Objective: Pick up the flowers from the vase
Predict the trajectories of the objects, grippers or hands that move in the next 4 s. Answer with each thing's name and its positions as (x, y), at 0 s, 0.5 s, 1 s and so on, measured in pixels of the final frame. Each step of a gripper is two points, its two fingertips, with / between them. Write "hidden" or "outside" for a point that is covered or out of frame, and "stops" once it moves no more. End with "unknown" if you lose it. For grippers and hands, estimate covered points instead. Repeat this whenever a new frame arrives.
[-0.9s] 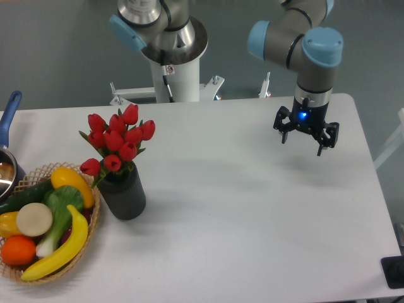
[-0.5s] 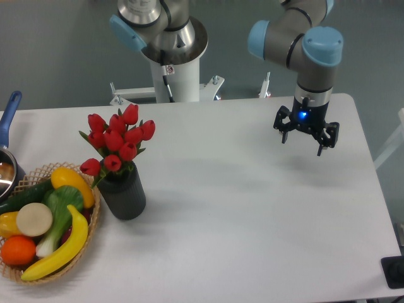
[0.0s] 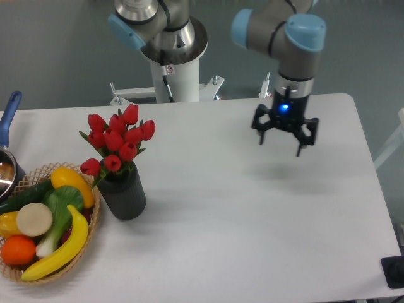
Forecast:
red tulip bouquet: (117, 144) (117, 144) (117, 144) (107, 145) (101, 148) (102, 145) (125, 132) (175, 117) (220, 103)
gripper: (298, 152)/(264, 143) (221, 176)/(190, 157) (166, 173)/(140, 147) (131, 168)/(109, 139) (109, 160)/(105, 154) (111, 150)/(111, 150) (121, 135)/(121, 135) (143, 121)/(143, 121) (235, 109)/(235, 109)

